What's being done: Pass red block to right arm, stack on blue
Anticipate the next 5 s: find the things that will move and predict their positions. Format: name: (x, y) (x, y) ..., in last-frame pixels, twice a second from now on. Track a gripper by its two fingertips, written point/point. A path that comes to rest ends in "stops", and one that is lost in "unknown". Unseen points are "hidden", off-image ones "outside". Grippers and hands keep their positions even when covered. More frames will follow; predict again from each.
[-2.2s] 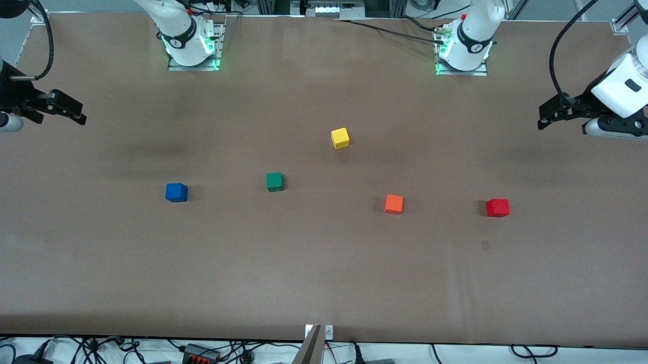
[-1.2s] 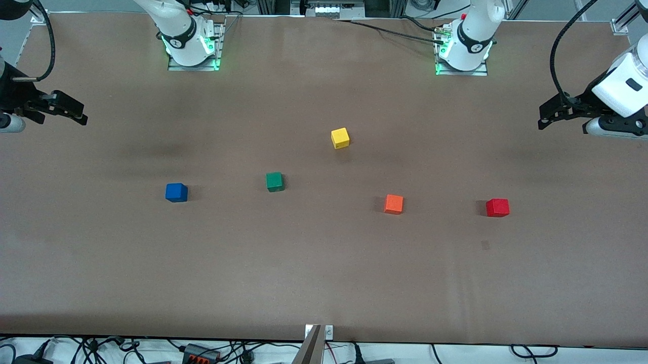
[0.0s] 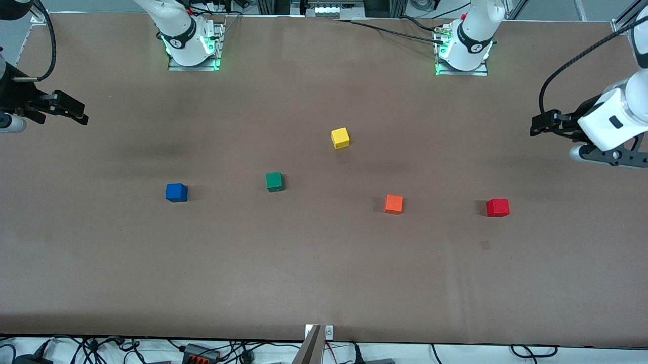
red block: (497, 207) (497, 207) (497, 207) (497, 207) (497, 207) (497, 209) (500, 207) (480, 196) (429, 183) (376, 172) (328, 164)
robot's left gripper: (532, 132)/(570, 138) (519, 173)/(552, 177) (499, 202)/(528, 205) (487, 207)/(514, 209) (486, 209)/(509, 212) (489, 212)/(504, 214) (492, 207)/(509, 214) (470, 188)/(483, 202) (406, 168)/(411, 187) (362, 159)/(362, 179) (319, 157)/(322, 177)
robot's right gripper: (45, 121)/(84, 122) (46, 121)/(85, 122) (51, 122)/(90, 122) (61, 127)/(99, 127) (104, 136)/(138, 132) (152, 142)/(182, 134) (207, 150)/(225, 144) (239, 154)/(248, 151) (255, 164)/(258, 162) (268, 169)/(270, 162) (287, 165)/(283, 159)

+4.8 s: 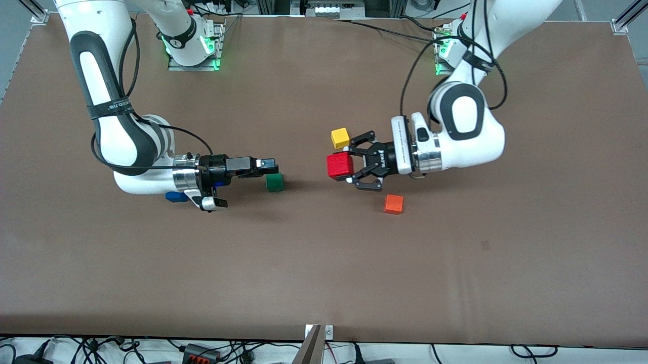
red block: (340, 165) (304, 161) (299, 162) (299, 163) (299, 163) (299, 163) (298, 164) (297, 166) (267, 172) (223, 176) (175, 176)
robot's left gripper: (333, 157)/(335, 178) (296, 154)/(300, 175) (291, 155)/(295, 175) (291, 156)/(295, 176) (291, 156)/(296, 176) (291, 156)/(296, 176) (292, 154)/(297, 179) (298, 153)/(306, 187) (313, 162)/(321, 197) (345, 161)/(347, 197) (376, 149)/(374, 184)
robot's right gripper: (279, 168)/(276, 162) (296, 157)/(292, 151) (294, 157)/(288, 151) (297, 160)/(291, 154) (302, 162)/(298, 156) (307, 161)/(304, 156) (307, 161)/(304, 156) (306, 162)/(303, 157) (274, 173)/(274, 167) (228, 174)/(234, 167) (172, 176)/(183, 167)

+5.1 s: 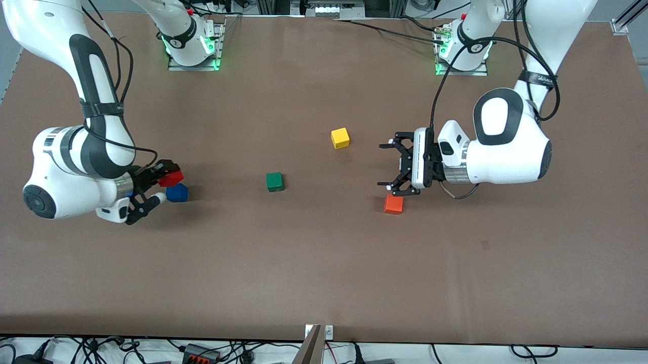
red block: (170, 176) (152, 180) (158, 186) (162, 186) (165, 187) (169, 187) stops
robot's left gripper: (379, 148)/(377, 182) (427, 149)/(430, 180) (451, 157)/(474, 179) (466, 173)/(499, 180) (516, 180)/(556, 184) (536, 154)/(577, 154) (528, 142)/(568, 144) stops
robot's right gripper: (166, 176)/(178, 167) (144, 179)/(158, 172) (151, 184)/(167, 182) (153, 182)/(170, 182) (157, 185)/(174, 184) (160, 185)/(176, 185) (163, 186)/(179, 185) (161, 186)/(180, 186) (146, 186)/(175, 186) (108, 188)/(142, 189) (73, 182)/(111, 185)

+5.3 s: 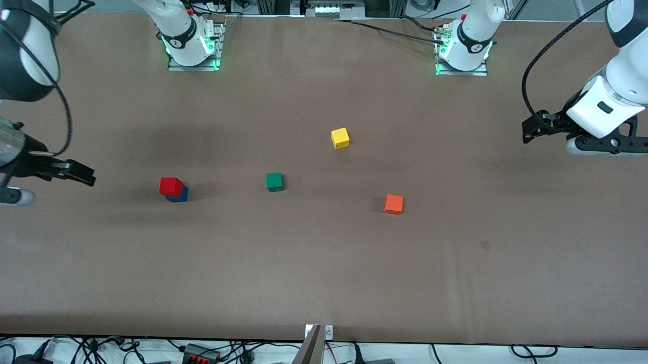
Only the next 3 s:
robot's right gripper: (52, 177)/(91, 182) (15, 150)/(56, 153) (34, 138)/(74, 140) (38, 130)/(77, 131) (42, 133)/(81, 135) (38, 127)/(77, 129) (37, 127)/(76, 128)

